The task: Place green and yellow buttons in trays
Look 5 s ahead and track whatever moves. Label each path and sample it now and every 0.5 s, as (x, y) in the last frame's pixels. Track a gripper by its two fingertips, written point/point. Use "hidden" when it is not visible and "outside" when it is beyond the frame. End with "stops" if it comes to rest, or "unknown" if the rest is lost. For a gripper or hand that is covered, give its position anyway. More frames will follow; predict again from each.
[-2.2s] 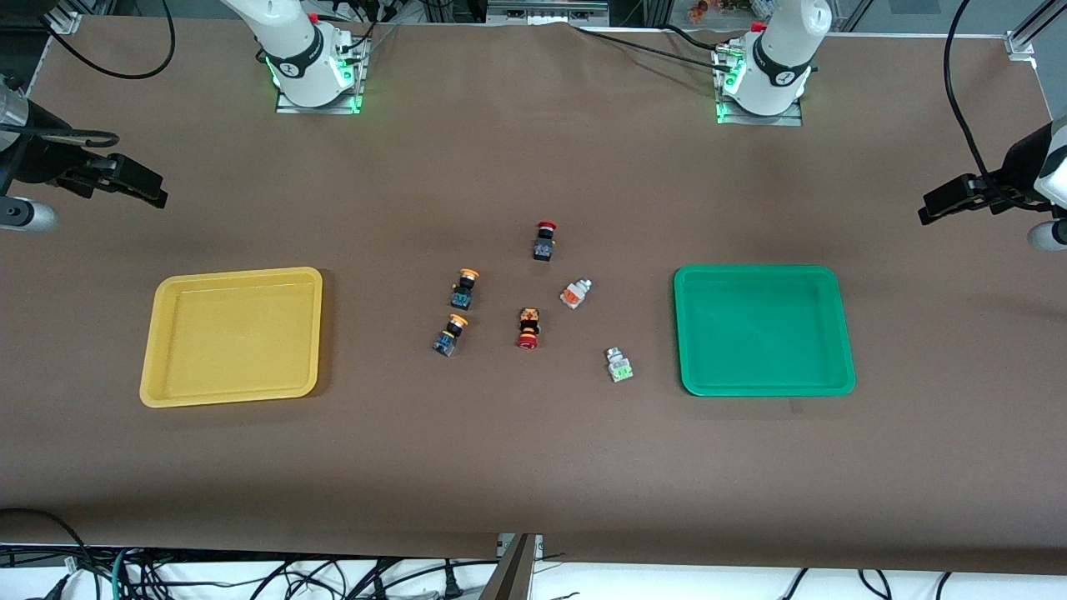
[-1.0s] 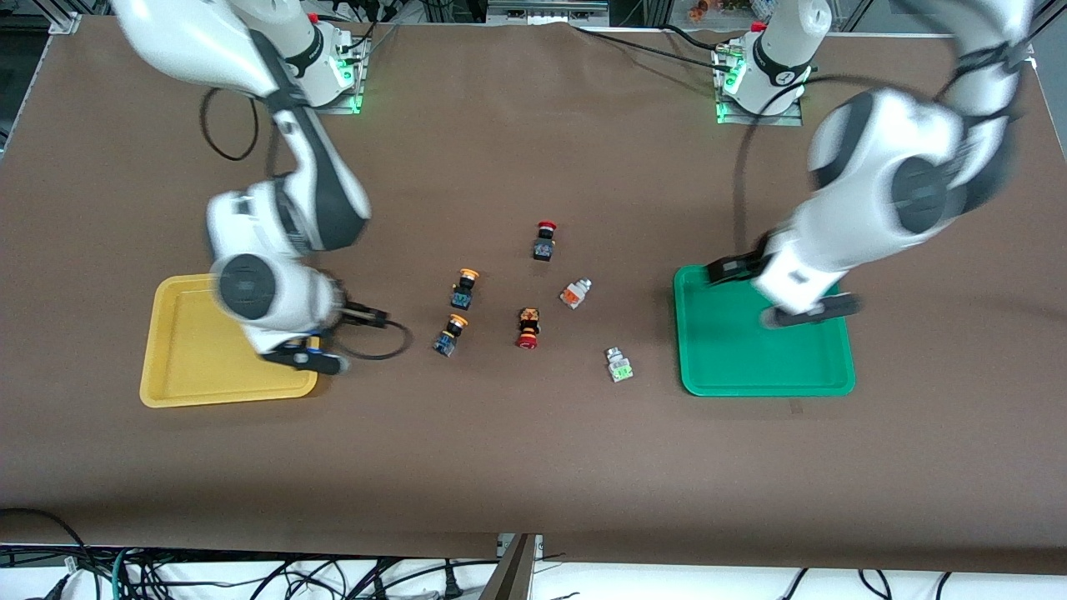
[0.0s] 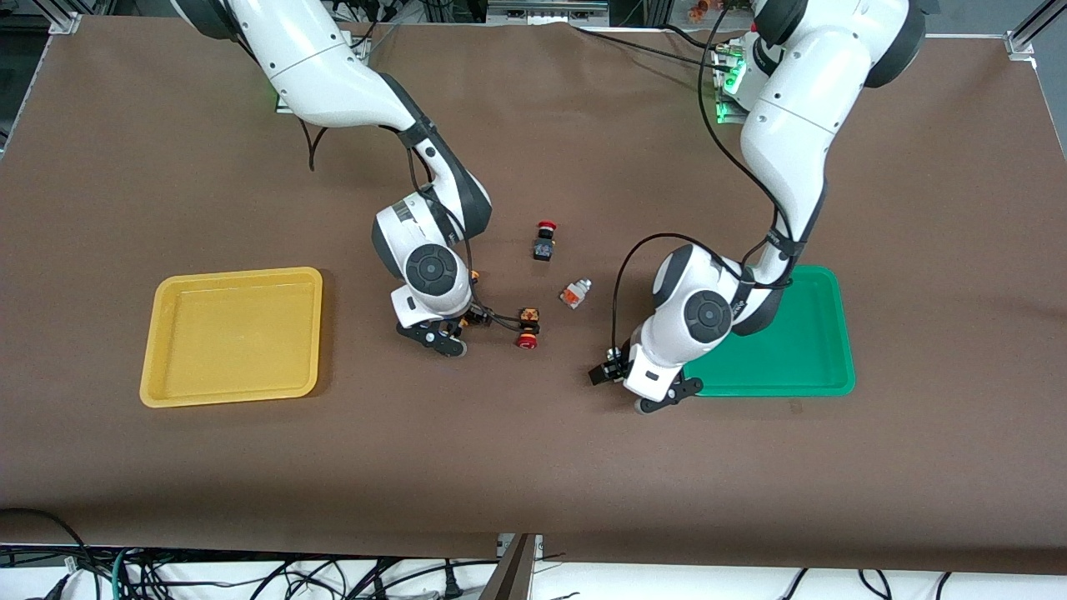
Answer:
yellow-capped black button: hidden (450, 335) (439, 341) (437, 340) (438, 339) (439, 340) (392, 342) (282, 340) (247, 333) hidden hidden
white and green button: (619, 365) (619, 365) (665, 359) hidden hidden (732, 343) stops
robot's left gripper: (596, 379)/(634, 364) (613, 376)/(621, 374) (662, 375)/(663, 374) (733, 346)/(742, 346) (657, 319)/(703, 327) (559, 304)/(594, 327) (560, 309)/(594, 334) (557, 288)/(592, 313) (573, 291)/(588, 302) (672, 334)/(672, 334) (785, 331)/(794, 335)
robot's right gripper: (440, 303)/(477, 319) (452, 309)/(462, 314) (403, 314)/(412, 317) (416, 324)/(456, 331) (410, 362)/(453, 366) (425, 362)/(458, 364) (387, 367)/(403, 367) (269, 358)/(285, 355) (249, 350)/(289, 342) (389, 322)/(431, 303) (444, 292)/(482, 267)

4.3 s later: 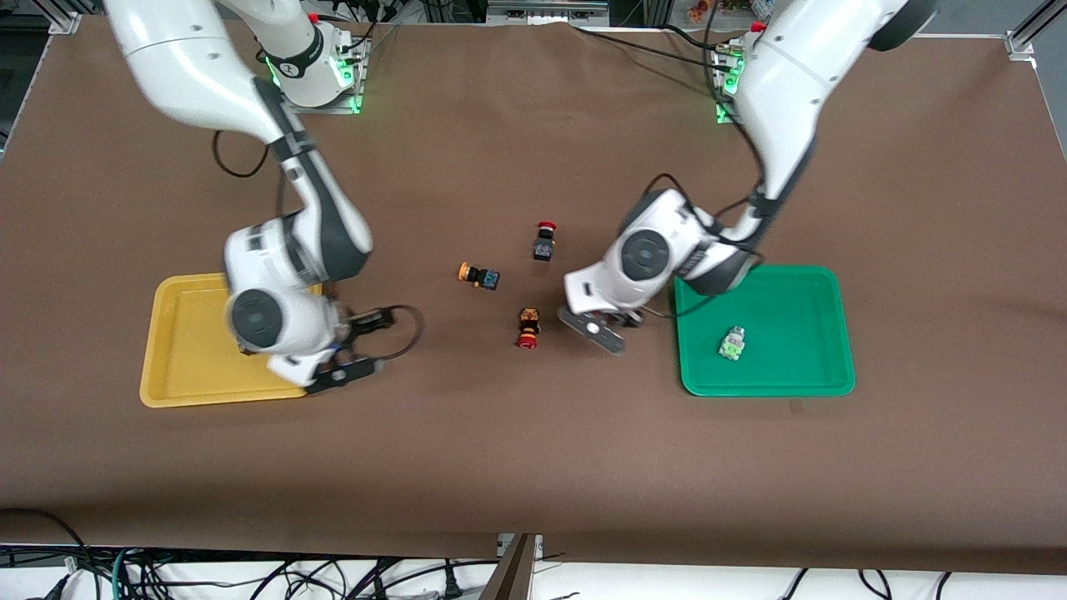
yellow-capped black button: (478, 275) hidden hidden hidden hidden hidden hidden hidden hidden hidden (283, 327)
robot's left gripper: (602, 313)/(602, 313) (780, 340)/(781, 340) (774, 322)/(810, 340) (863, 267)/(924, 299) (883, 193)/(962, 209) (907, 186)/(976, 189) (894, 188)/(964, 191) (925, 189)/(995, 191) stops
robot's right gripper: (341, 339)/(385, 324) (430, 302)/(469, 278) (460, 281)/(495, 254) (471, 277)/(502, 250) (470, 282)/(501, 254) (467, 286)/(497, 256) (470, 289)/(499, 260) (479, 288)/(494, 271) (365, 333)/(387, 321) (265, 338)/(288, 332) (251, 337)/(287, 333)

